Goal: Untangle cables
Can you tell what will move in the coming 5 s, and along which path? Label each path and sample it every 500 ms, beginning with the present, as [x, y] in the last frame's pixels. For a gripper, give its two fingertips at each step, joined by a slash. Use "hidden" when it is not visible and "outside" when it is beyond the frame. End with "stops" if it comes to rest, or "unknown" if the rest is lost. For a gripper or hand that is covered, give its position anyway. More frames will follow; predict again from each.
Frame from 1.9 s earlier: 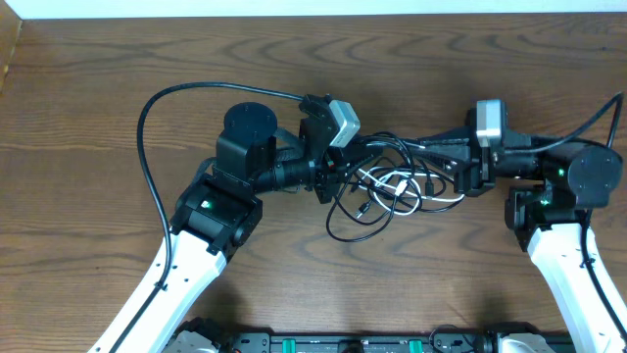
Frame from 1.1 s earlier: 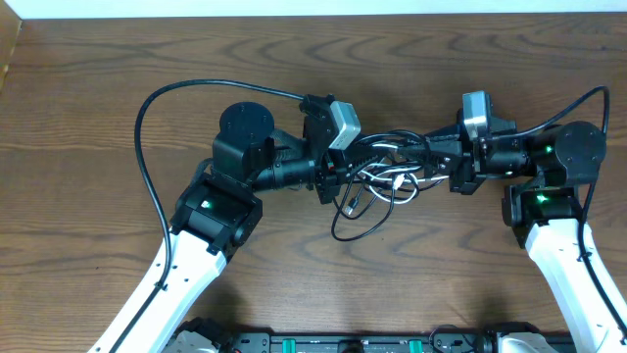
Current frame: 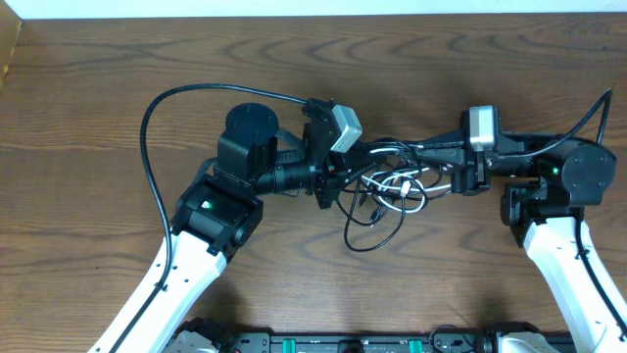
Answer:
black cable: [386, 188] [388, 189] [378, 171] [368, 152] [359, 133] [377, 130] [392, 130] [393, 144] [393, 157] [388, 168] [383, 178]
white cable: [399, 184] [400, 184] [388, 164] [377, 143] [365, 123] [376, 113] [385, 108] [391, 118] [393, 129] [382, 146] [371, 162]
robot's left gripper: [384, 154]/[385, 156] [381, 155]/[382, 158] [369, 163]/[370, 165] [366, 153]/[368, 155] [349, 105]/[351, 107] [380, 116]/[381, 118] [383, 145]/[384, 147] [394, 152]/[395, 153] [381, 131]/[382, 133] [338, 111]/[340, 113] [332, 113]/[342, 121]
robot's right gripper: [400, 153]/[400, 153] [401, 150]/[401, 150] [412, 124]/[412, 124] [411, 127]/[419, 116] [398, 151]/[407, 139] [387, 141]/[403, 130] [401, 111]/[401, 111] [372, 125]/[372, 125] [393, 135]/[393, 135] [412, 128]/[412, 128] [413, 128]/[413, 128]

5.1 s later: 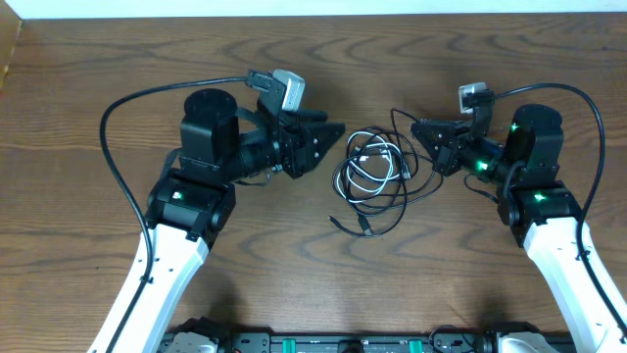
black cable: [382, 180] [384, 183] [386, 181] [386, 181] [386, 181] [386, 181] [386, 181] [386, 194] [346, 188] [350, 173] [359, 156]
white cable: [369, 166] [370, 166] [371, 166] [372, 165] [372, 165] [372, 165] [372, 165] [374, 176] [341, 171] [355, 155] [364, 142]
robot's left gripper: [327, 116]/[344, 129] [311, 149]/[335, 158] [333, 171]/[361, 185] [336, 181]/[364, 196] [326, 162]/[359, 180] [310, 165]/[346, 182] [325, 172]/[359, 191] [342, 182]/[344, 183] [349, 136]/[350, 137] [349, 103]/[350, 105] [362, 79]/[364, 81]
robot's right gripper: [413, 128]/[414, 127] [406, 133]/[420, 128] [401, 136]/[424, 130] [398, 141]/[427, 134] [399, 146]/[430, 143] [401, 146]/[433, 144] [401, 148]/[433, 146] [401, 149]/[433, 148] [399, 152]/[430, 146] [387, 162]/[412, 147] [388, 156]/[418, 142]

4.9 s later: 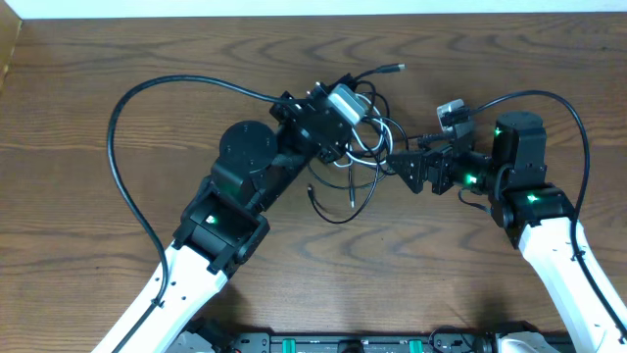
black cable: [359, 151] [359, 177] [359, 197] [359, 190] [345, 174] [353, 170] [366, 162] [376, 164] [386, 166] [387, 172] [381, 181]
white cable: [364, 135] [360, 168] [356, 193] [357, 185] [345, 165] [363, 160] [376, 161] [393, 155] [409, 149] [408, 150] [397, 156]
robot's left gripper: [354, 77]/[356, 79] [396, 115]/[397, 117] [398, 120]/[400, 123] [359, 89]/[361, 91] [342, 84]/[344, 86] [386, 102]/[387, 104] [386, 109]/[387, 112] [318, 103]/[357, 132] [272, 87]/[322, 117] [315, 95]/[355, 135] [355, 117]/[382, 156]
robot's right gripper: [388, 158]/[417, 143] [382, 151]/[398, 140] [364, 165]/[384, 148] [369, 161]/[392, 149] [376, 144]/[401, 149] [360, 158]/[387, 151] [368, 154]/[368, 154] [391, 130]/[391, 130] [417, 126]/[417, 125] [403, 146]/[403, 145] [390, 154]/[390, 152]

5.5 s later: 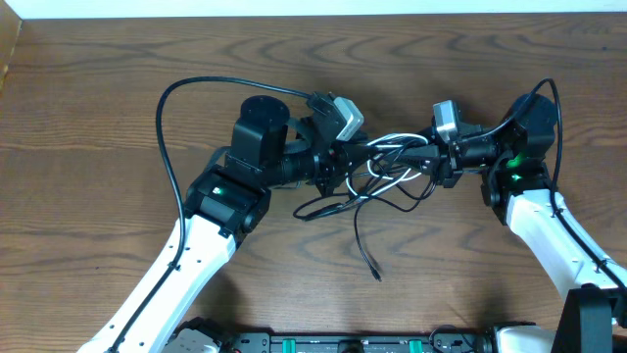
black cable: [375, 189] [366, 175] [351, 152] [353, 161] [356, 168] [358, 173] [377, 176] [366, 176] [374, 161] [384, 165] [396, 167]
white cable: [385, 162] [388, 140] [352, 114] [356, 122] [362, 130] [362, 137] [376, 140] [358, 139] [367, 122] [382, 128] [392, 136]
robot's left gripper: [368, 136]/[377, 149] [374, 127]/[375, 129] [333, 100]/[334, 102] [345, 116]/[346, 118] [351, 124]/[352, 126] [357, 129]/[358, 132] [358, 140]/[359, 142] [338, 147]/[339, 149] [355, 117]/[356, 119] [375, 133]/[376, 136] [363, 143]/[364, 145]
robot's right gripper: [385, 157]/[385, 154] [389, 185]/[381, 134] [388, 150]/[402, 123] [395, 118]/[403, 104] [398, 111]/[398, 111] [390, 123]/[392, 107] [411, 105]/[411, 105] [446, 86]/[446, 85] [428, 110]/[431, 87] [396, 113]/[396, 110] [457, 90]/[457, 90]

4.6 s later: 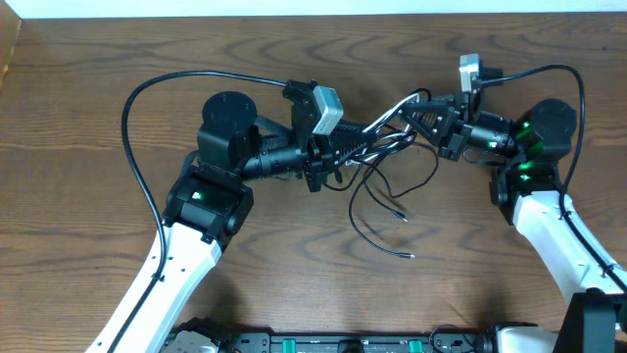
black cable: [386, 167] [389, 172] [372, 178] [382, 157] [386, 152] [386, 152] [385, 158] [381, 162] [380, 162] [385, 157] [403, 160]
white cable: [385, 130] [384, 141] [366, 146] [378, 120] [381, 115] [379, 116] [382, 121] [381, 125] [380, 124] [381, 123] [394, 133]
robot's left gripper: [375, 133]/[376, 136] [362, 148]/[363, 149] [359, 147]/[360, 148] [371, 119]/[372, 121] [373, 113]/[374, 115] [373, 113]/[374, 115] [375, 122]/[376, 124] [376, 122]/[377, 124] [376, 117]/[377, 119] [372, 113]/[373, 115] [371, 120]/[372, 122]
robot's right gripper: [400, 109]/[400, 109] [461, 86]/[461, 86] [472, 80]/[473, 70] [413, 116]/[413, 105] [402, 125]/[405, 114] [409, 109]/[415, 102] [411, 106]/[416, 103] [405, 109]/[414, 106] [382, 119]/[388, 116] [386, 118]/[386, 118] [461, 109]/[461, 109]

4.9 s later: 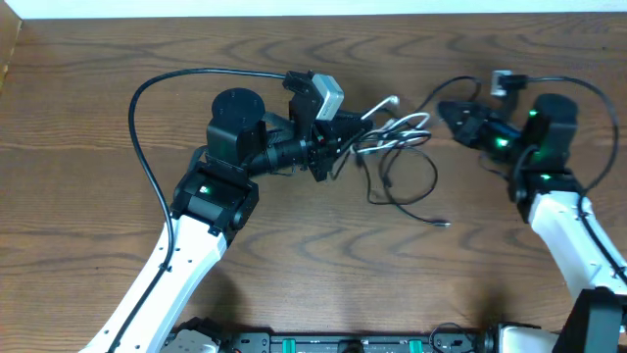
black cable: [399, 160] [416, 160] [422, 156] [442, 165] [426, 155] [418, 150] [425, 165] [429, 176] [428, 175] [427, 175] [433, 182]
white cable: [390, 129] [408, 141] [424, 140] [452, 159] [434, 146] [409, 133] [425, 147] [431, 154] [427, 151] [431, 151] [451, 164]
robot's left gripper: [371, 120]/[372, 122] [351, 110]/[353, 111] [309, 95]/[310, 96] [290, 93]/[319, 116] [304, 100]/[331, 126] [320, 107]/[345, 135] [355, 124]/[377, 155] [387, 137]/[415, 167] [385, 142]/[417, 169] [371, 142]/[406, 164] [337, 124]/[374, 141]
robot's right gripper: [442, 106]/[442, 106] [517, 129]/[517, 129] [562, 150]/[562, 150] [554, 152]/[554, 152] [482, 97]/[482, 97] [452, 71]/[452, 71] [467, 67]/[467, 67] [457, 71]/[457, 71] [437, 79]/[437, 79] [437, 80]/[437, 80] [438, 107]/[438, 107]

